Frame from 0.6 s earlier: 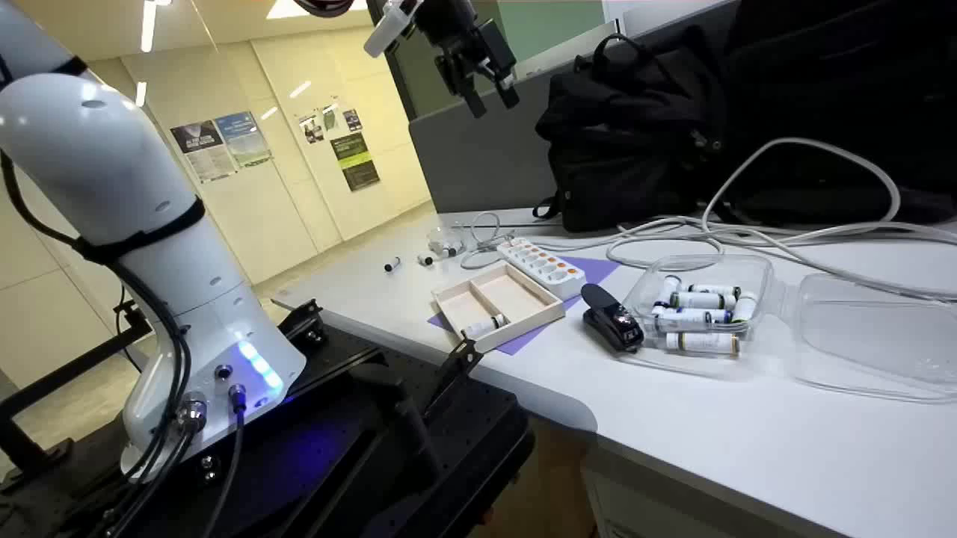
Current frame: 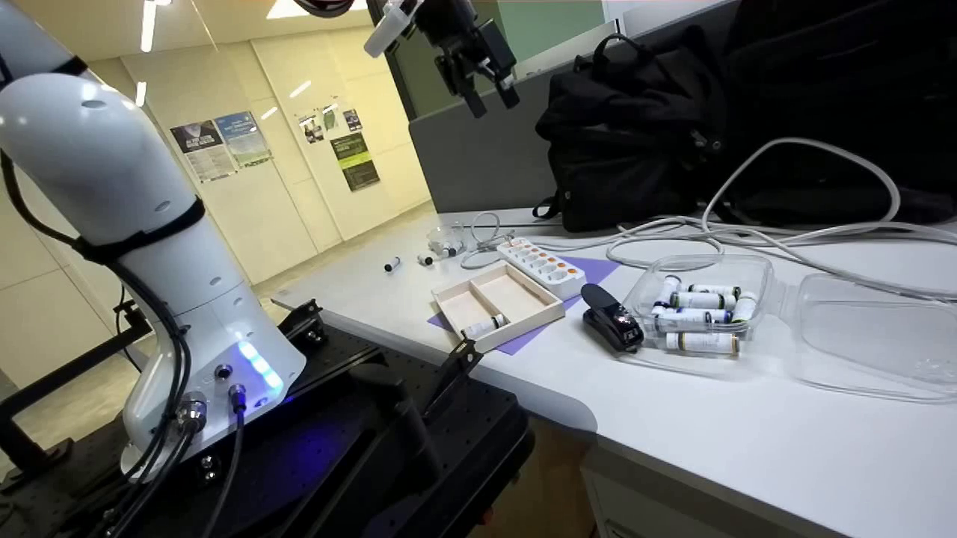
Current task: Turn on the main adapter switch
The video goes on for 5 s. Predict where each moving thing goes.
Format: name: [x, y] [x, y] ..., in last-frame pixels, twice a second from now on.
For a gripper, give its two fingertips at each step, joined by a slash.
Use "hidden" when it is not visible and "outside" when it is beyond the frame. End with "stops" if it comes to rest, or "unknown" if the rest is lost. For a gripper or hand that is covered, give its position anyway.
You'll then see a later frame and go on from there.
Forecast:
gripper: [516, 103]/[485, 114] [508, 130]/[481, 137] [507, 176]/[498, 175] [506, 196]/[506, 196] [506, 196]/[506, 196] [504, 203]/[504, 203] [502, 209]/[501, 209] [512, 210]/[512, 210] [520, 220]/[520, 220] [520, 234]/[520, 234] [516, 239]/[516, 239]

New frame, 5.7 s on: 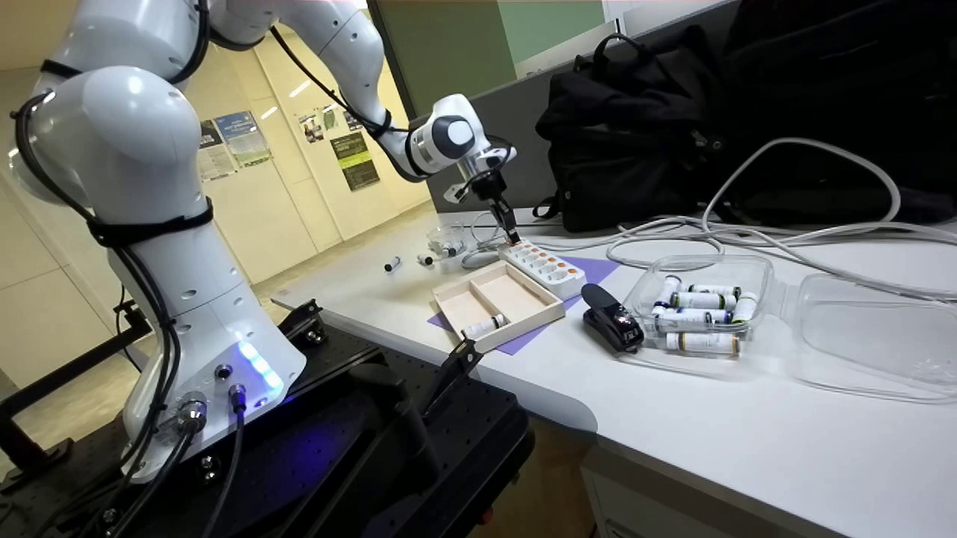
gripper: [516, 240]/[516, 240] [518, 240]/[518, 239] [521, 241]/[521, 241] [521, 242]/[521, 242] [521, 242]/[521, 242] [521, 243]/[521, 242] [521, 243]/[521, 242] [521, 243]/[521, 243] [521, 243]/[521, 243] [520, 243]/[520, 242] [507, 214]/[507, 214]

